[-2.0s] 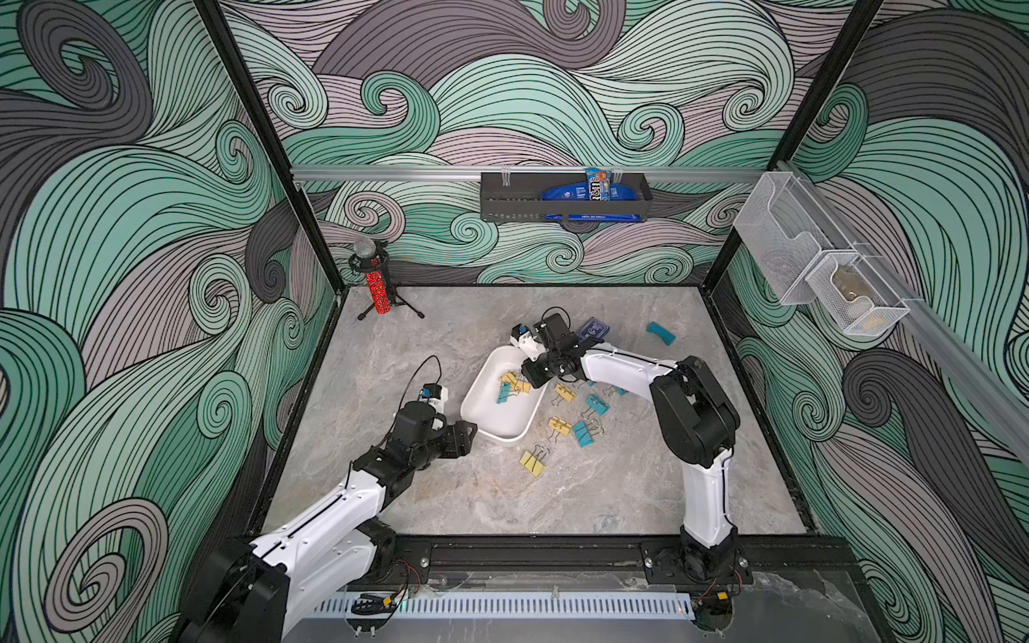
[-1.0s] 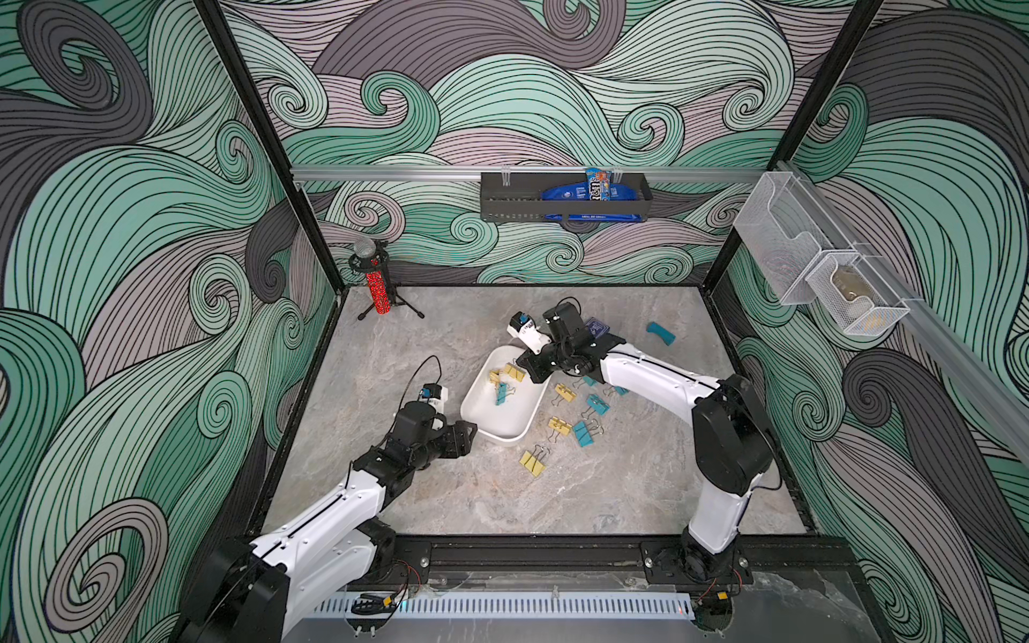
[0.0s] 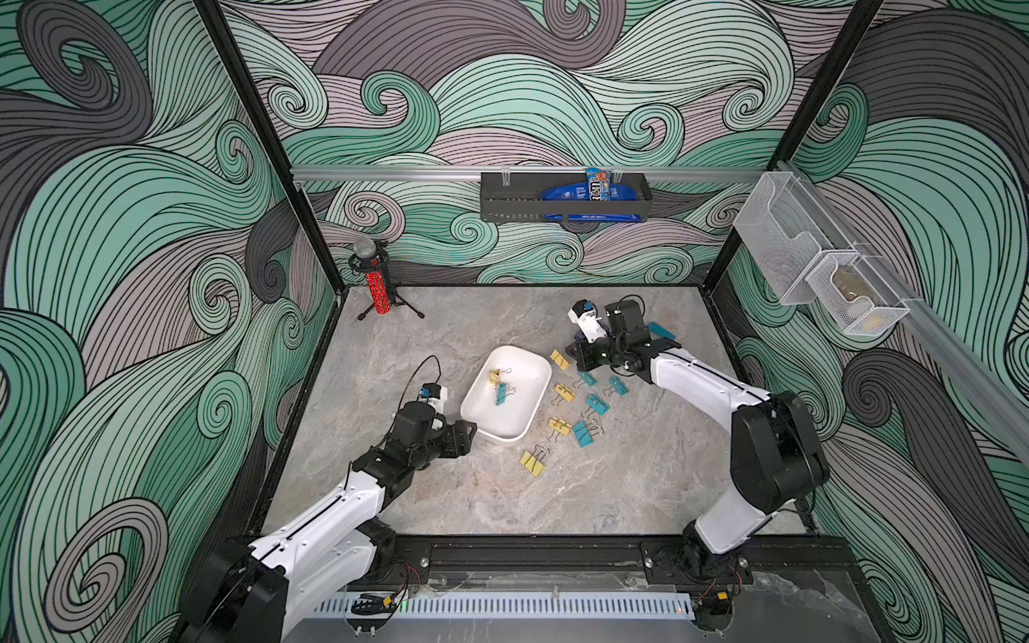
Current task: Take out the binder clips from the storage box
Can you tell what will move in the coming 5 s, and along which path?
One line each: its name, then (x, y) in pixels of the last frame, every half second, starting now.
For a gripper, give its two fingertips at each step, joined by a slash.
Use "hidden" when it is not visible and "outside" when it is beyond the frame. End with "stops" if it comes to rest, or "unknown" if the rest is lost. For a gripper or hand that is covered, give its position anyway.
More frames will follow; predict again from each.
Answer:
right gripper: (564, 349)/(568, 357) (564, 349)/(568, 357) (564, 351)/(568, 359) (565, 352)/(568, 360) (566, 354)/(569, 362) (566, 355)/(569, 363) (567, 355)/(571, 363) (566, 355)/(572, 365) (551, 359)/(558, 369) (531, 364)/(541, 375) (517, 373)/(526, 384)

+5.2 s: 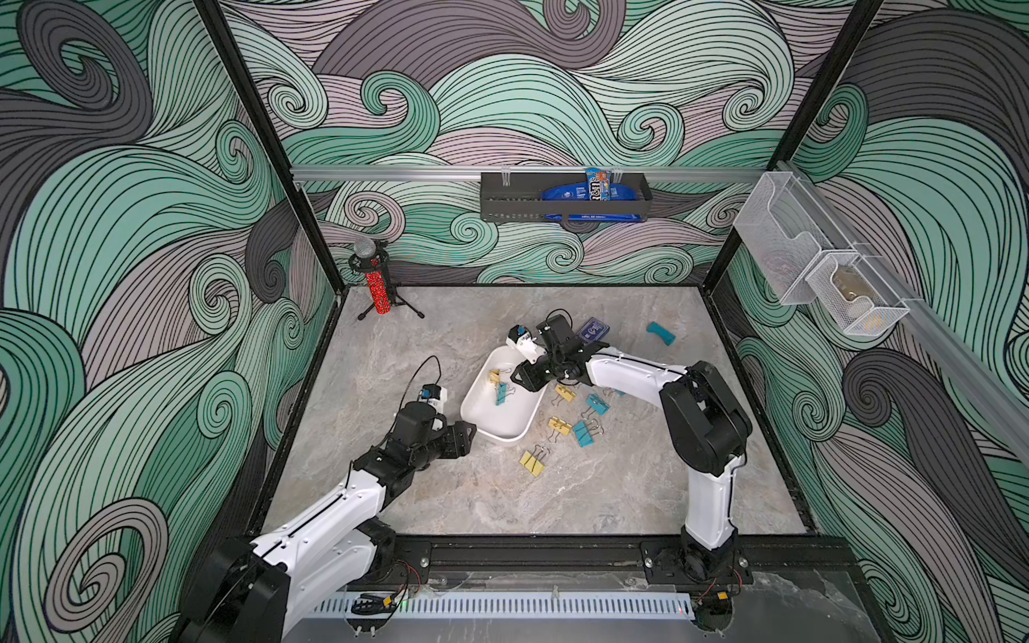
yellow binder clip: (495, 378) (495, 378) (495, 378) (497, 376) (498, 369) (510, 357) (545, 361) (565, 383) (566, 374) (581, 349) (601, 333)
right gripper: (511, 378)/(521, 387) (507, 381)/(516, 390) (503, 383)/(511, 392) (501, 382)/(508, 389) (503, 376)/(507, 383) (515, 367)/(519, 373) (550, 374)/(552, 380) (570, 397)/(572, 403) (569, 387)/(571, 392) (583, 360)/(584, 365) (601, 342)/(603, 347)

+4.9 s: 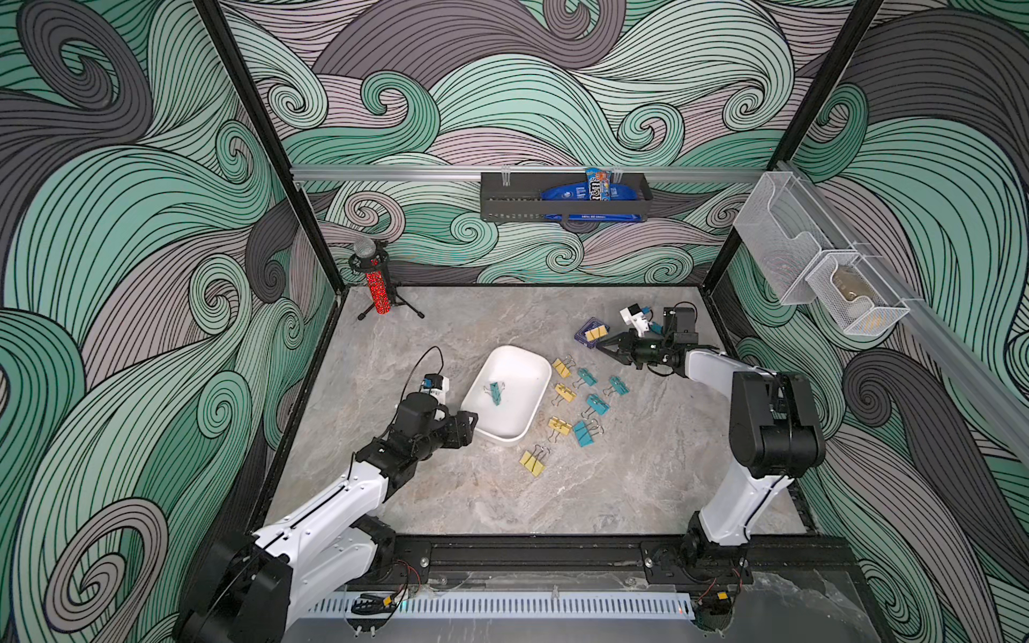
yellow binder clip: (595, 333) (604, 343) (603, 354) (605, 359) (608, 362) (608, 362) (608, 362) hidden hidden hidden hidden
right gripper: (597, 342)/(598, 347) (604, 353)/(606, 357) (603, 363)/(605, 366) (604, 362)/(605, 367) (607, 359)/(609, 368) (614, 354)/(617, 364) (593, 355)/(599, 364) (532, 376)/(540, 384) (506, 389)/(514, 397) (502, 390)/(509, 398) (497, 389)/(504, 397)

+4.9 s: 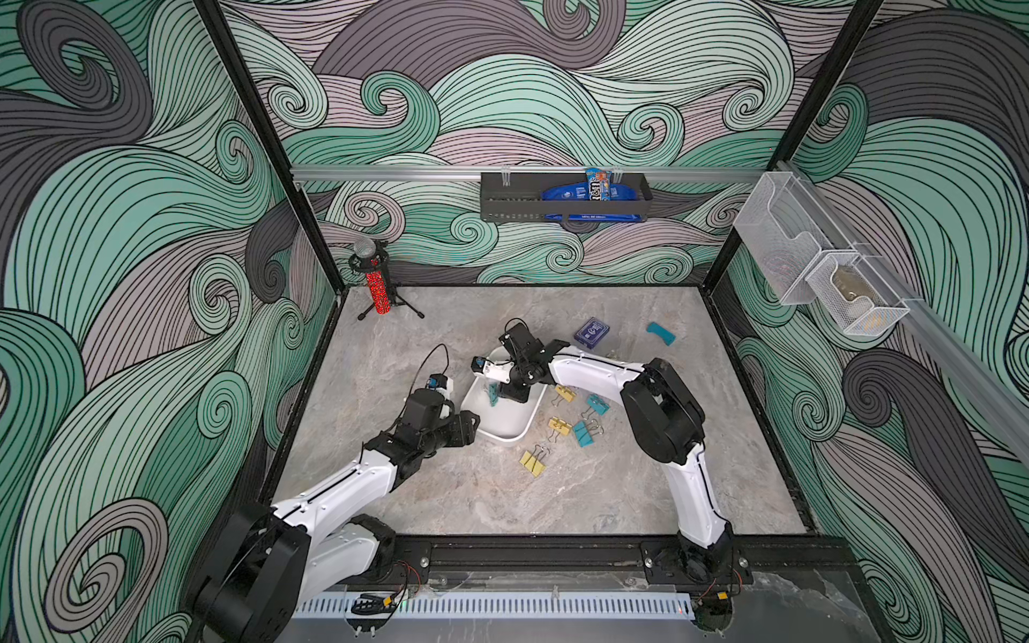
teal binder clip: (494, 392) (487, 394) (486, 391) (487, 377) (526, 340) (575, 330) (609, 346) (627, 371) (629, 390) (629, 401) (628, 408)
right gripper: (498, 389)/(505, 397) (494, 391)/(498, 397) (492, 392)/(495, 397) (495, 382)/(497, 386) (528, 348)/(531, 353) (571, 340)/(573, 345) (604, 355)/(605, 360) (620, 377)/(621, 382) (619, 396)/(621, 401) (620, 406)/(621, 411) (621, 413)/(621, 417)

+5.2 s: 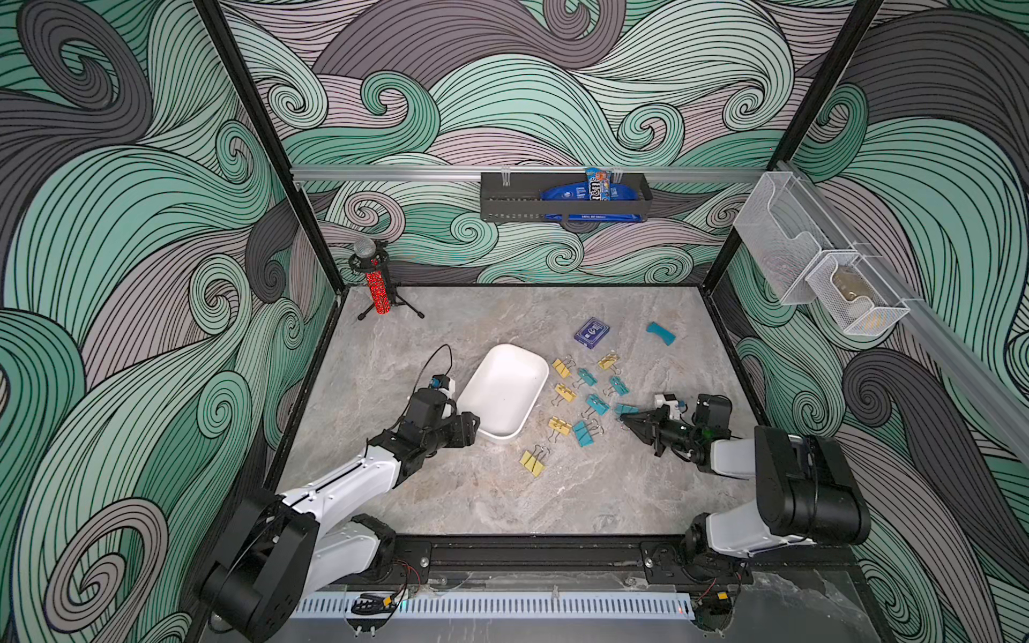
left gripper: (476, 426)/(479, 416) (476, 426)/(479, 416) (476, 426)/(479, 416) (476, 426)/(479, 416) (475, 425)/(479, 416) (470, 424)/(474, 412) (461, 418)/(464, 394) (423, 403)/(444, 381) (373, 386)/(420, 374) (362, 378)/(412, 361) (362, 376)/(414, 358)
right gripper: (621, 415)/(621, 418) (623, 415)/(623, 420) (624, 412)/(625, 422) (626, 406)/(628, 422) (629, 400)/(633, 422) (637, 396)/(645, 421) (662, 378)/(665, 402) (672, 364)/(666, 389) (667, 357)/(654, 388) stops

